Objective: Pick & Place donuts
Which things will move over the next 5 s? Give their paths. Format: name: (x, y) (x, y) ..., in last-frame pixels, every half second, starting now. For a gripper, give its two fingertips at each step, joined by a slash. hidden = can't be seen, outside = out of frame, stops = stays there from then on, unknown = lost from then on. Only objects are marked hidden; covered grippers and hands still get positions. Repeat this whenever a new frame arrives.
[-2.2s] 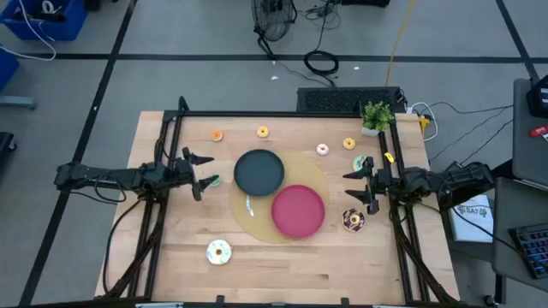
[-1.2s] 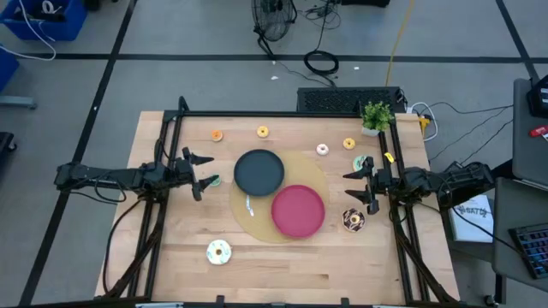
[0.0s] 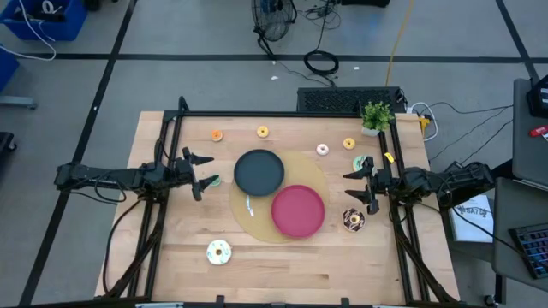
robot's right gripper: (344, 191)/(343, 178) (344, 191)/(343, 178) (344, 191)/(343, 178) (345, 186)/(344, 174) (346, 184)/(347, 170) (343, 194)/(345, 181) (368, 220)/(370, 208) (351, 235)/(353, 222) (349, 234)/(351, 222) (350, 231)/(352, 222) (349, 229)/(350, 225)

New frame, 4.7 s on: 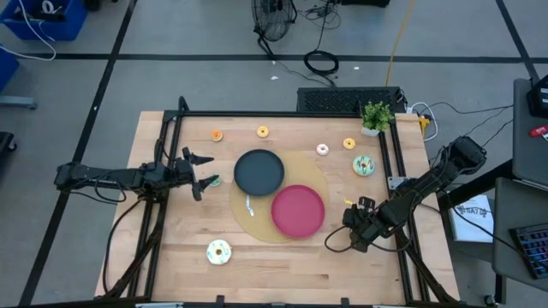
chocolate striped donut: hidden hidden hidden hidden (313, 168) (294, 167) (263, 167) (253, 178) (258, 184) stops
robot's right gripper: (351, 230)/(352, 223) (344, 230)/(344, 225) (339, 227)/(340, 223) (339, 206)/(340, 201) (318, 182)/(320, 177) (292, 172)/(293, 167) (261, 176)/(261, 170) (253, 187)/(253, 182) (257, 191)/(257, 187) stops

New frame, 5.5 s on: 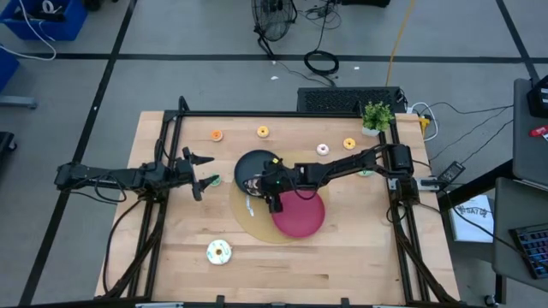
robot's right gripper: (257, 196)/(256, 184) (262, 199)/(262, 188) (259, 197)/(259, 186) (274, 202)/(273, 191) (308, 203)/(308, 192) (323, 196)/(324, 186) (332, 192)/(333, 181) (341, 184)/(342, 173) (344, 179)/(345, 168) (342, 181)/(343, 171) (345, 175)/(346, 164)

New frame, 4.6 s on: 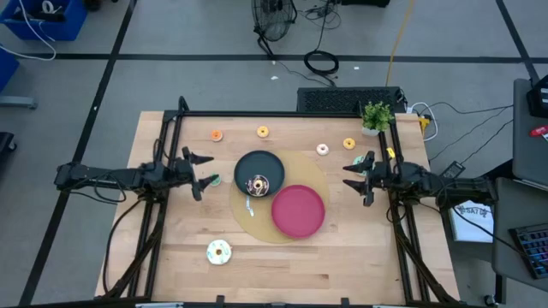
pale blue sprinkled donut: (219, 252) (219, 252) (219, 252) (219, 252) hidden (219, 252) (219, 252) (219, 251) (219, 250) (222, 246) (231, 227)
robot's left gripper: (215, 158)/(220, 174) (214, 155)/(219, 170) (221, 169)/(222, 183) (224, 205)/(230, 220) (217, 240)/(226, 255) (205, 240)/(214, 255) (210, 233)/(217, 248) (209, 231)/(217, 246) (213, 236)/(217, 243) (218, 236)/(221, 241) (228, 220)/(230, 226)

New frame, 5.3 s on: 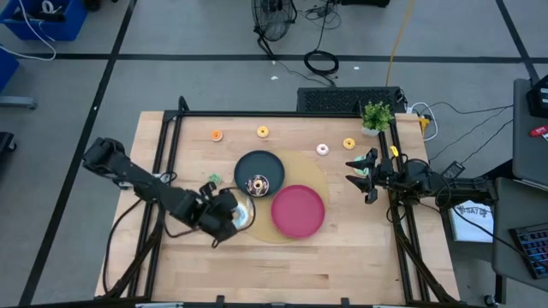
pale blue sprinkled donut: (236, 216) (243, 179) (247, 156) (250, 155) (255, 170) (257, 187) (252, 196) (244, 190) (239, 184) (224, 179) (216, 170)
robot's left gripper: (233, 203)/(236, 208) (238, 169)/(241, 174) (243, 144)/(247, 149) (243, 144)/(247, 149) (252, 162)/(255, 166) (253, 173)/(257, 176) (250, 194)/(252, 199) (238, 174)/(241, 180) (241, 176)/(242, 181) (223, 171)/(223, 176) (214, 157)/(215, 162)

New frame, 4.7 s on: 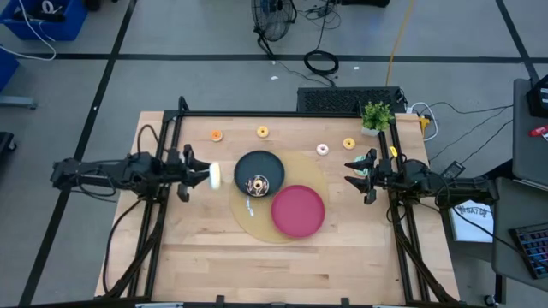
pale blue sprinkled donut: (215, 175) (217, 167) (219, 159) (223, 153) (233, 156) (243, 160) (243, 167) stops
robot's left gripper: (216, 166)/(216, 171) (214, 156)/(215, 160) (211, 149)/(212, 153) (219, 145)/(222, 148) (232, 151)/(235, 154) (244, 149)/(247, 152) (238, 160)/(242, 163) (239, 161)/(242, 165) (237, 159)/(245, 167) (243, 150)/(251, 163) (256, 150)/(261, 166)

